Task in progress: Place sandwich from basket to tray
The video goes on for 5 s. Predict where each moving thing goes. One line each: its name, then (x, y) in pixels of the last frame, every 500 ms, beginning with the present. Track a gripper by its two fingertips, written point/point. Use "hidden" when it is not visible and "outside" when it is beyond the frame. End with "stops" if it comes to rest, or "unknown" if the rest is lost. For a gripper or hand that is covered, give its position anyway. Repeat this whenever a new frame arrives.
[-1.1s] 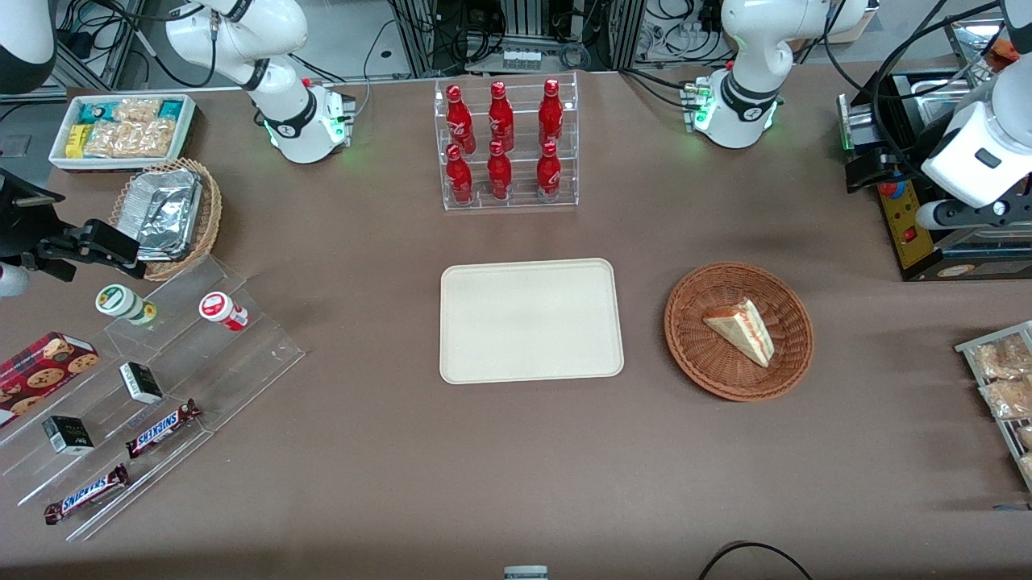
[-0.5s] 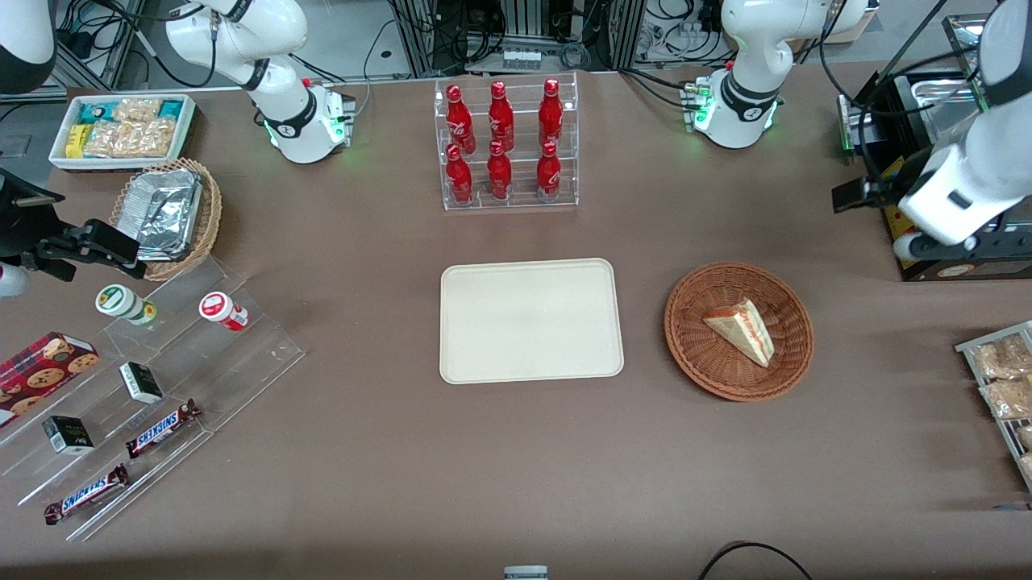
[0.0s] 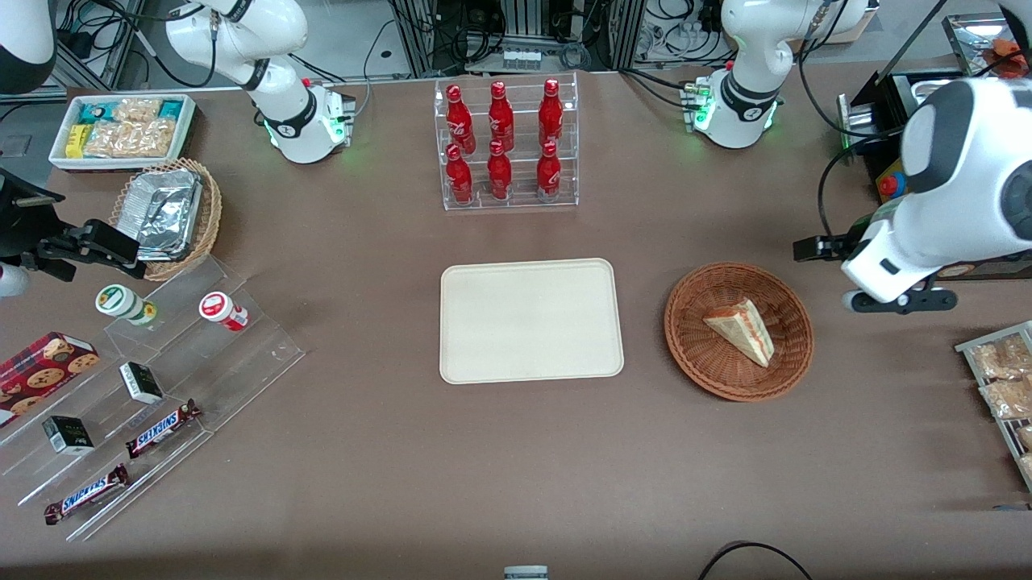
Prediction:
triangular sandwich: (742, 330) (742, 330) (742, 330) (742, 330) (742, 330) (742, 330) (740, 330) (728, 329) (715, 328) (663, 331) (585, 339)
gripper: (800, 257)/(857, 254) (769, 287)/(819, 284) (750, 307)/(792, 290) (751, 325)/(775, 291) (743, 329)/(758, 290) (734, 338)/(749, 300) (731, 333)/(742, 308) (743, 324)/(746, 316) (726, 319)/(731, 311) (664, 315)/(671, 310) (578, 309)/(585, 307)

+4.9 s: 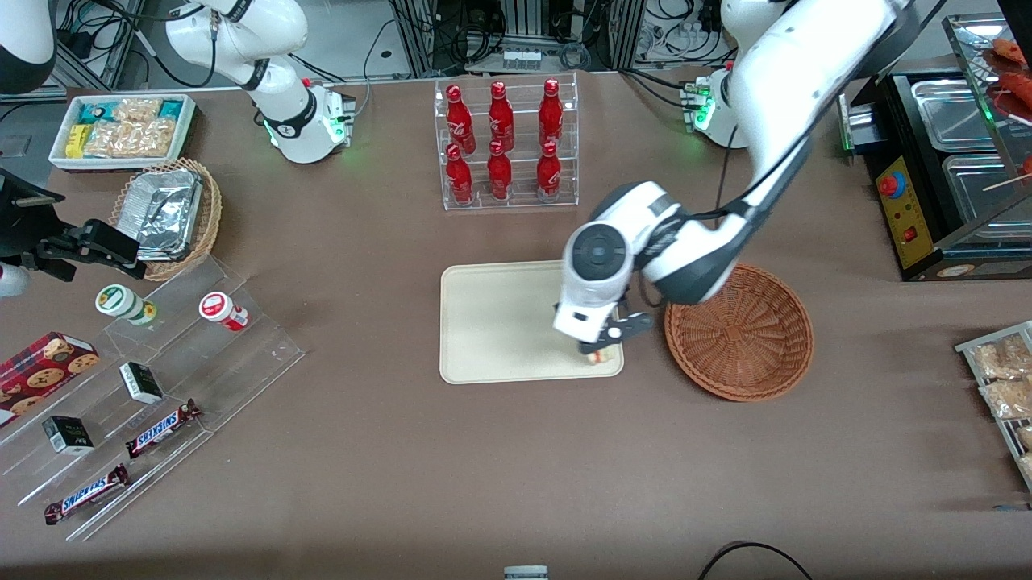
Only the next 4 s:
triangular sandwich: (590, 338) (548, 341) (536, 341) stops
gripper: (588, 309)/(595, 306) (538, 317)/(544, 315) (524, 322)/(531, 320) (512, 330)/(545, 318) (533, 331)/(577, 311) (585, 330)/(630, 306) (666, 331)/(715, 308) (720, 309)/(772, 289) (760, 258)/(816, 242)

